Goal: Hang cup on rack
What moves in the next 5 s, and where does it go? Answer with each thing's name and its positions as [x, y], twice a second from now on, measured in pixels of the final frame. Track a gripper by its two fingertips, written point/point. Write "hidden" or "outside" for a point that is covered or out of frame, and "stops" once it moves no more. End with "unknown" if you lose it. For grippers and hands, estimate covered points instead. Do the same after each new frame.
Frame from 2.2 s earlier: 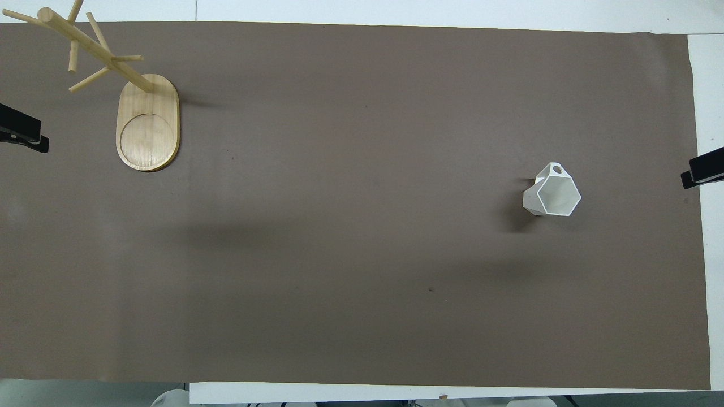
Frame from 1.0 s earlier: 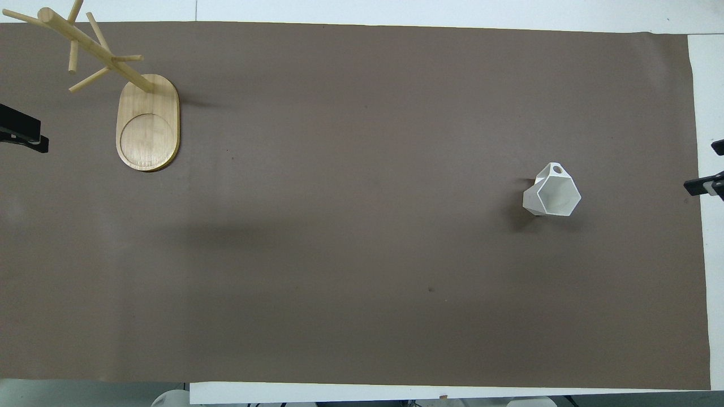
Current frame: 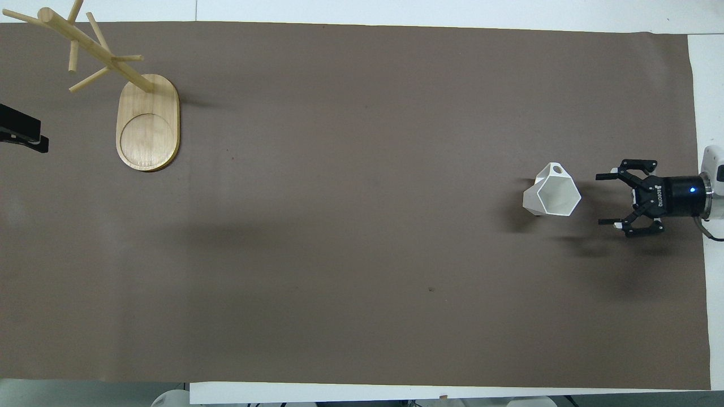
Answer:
white faceted cup: [552, 191] [552, 191] [552, 191] [552, 191] [552, 191] [544, 196] [479, 167] [390, 150] [330, 158] stops
robot's left gripper: [38, 145]/outside [38, 145]/outside [38, 145]/outside [38, 145]/outside [38, 145]/outside [38, 145]/outside [56, 145]/outside [147, 142]/[88, 151] [265, 135]/[214, 160] [309, 148]/[260, 171] [331, 166]/[283, 183]
robot's right gripper: [591, 180]/[593, 221] [569, 184]/[568, 224] [554, 176]/[553, 216] [549, 177]/[548, 217] [540, 180]/[540, 220] [527, 185]/[528, 218] [467, 159]/[470, 194] [377, 141]/[372, 178] [327, 149]/[316, 187] stops

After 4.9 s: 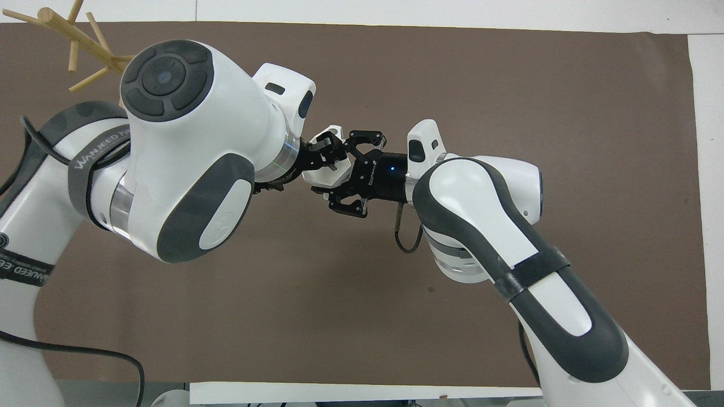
white faceted cup: [325, 159] [326, 157] [324, 154] [310, 138] [267, 101] [225, 104] [186, 102] [159, 82] [151, 76] [146, 75] [142, 75]
robot's left gripper: [329, 163]/[281, 182] [318, 172]/[293, 178] [303, 169]/[300, 170] [295, 159]/[293, 159] [245, 106]/[243, 108] [207, 128]/[206, 129] [176, 125]/[174, 126] [146, 101]/[145, 103] [143, 96]/[142, 97] [134, 98]/[134, 99] [139, 83]/[129, 107]
robot's right gripper: [324, 149]/[313, 187] [324, 148]/[312, 186] [322, 146]/[310, 184] [349, 136]/[335, 183] [462, 137]/[460, 185] [561, 123]/[560, 172] [673, 121]/[649, 172] outside/[691, 181] outside/[686, 184] outside/[682, 191] outside/[678, 191]

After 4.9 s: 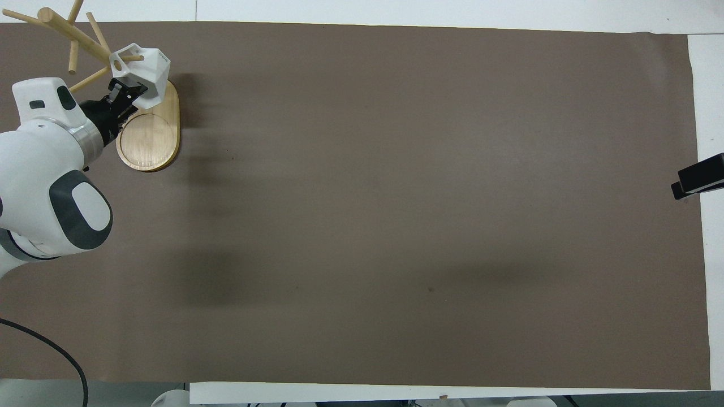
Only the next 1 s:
robot's left gripper: [138, 85]/[130, 103] [157, 101]/[136, 135] [123, 140]/[74, 162]

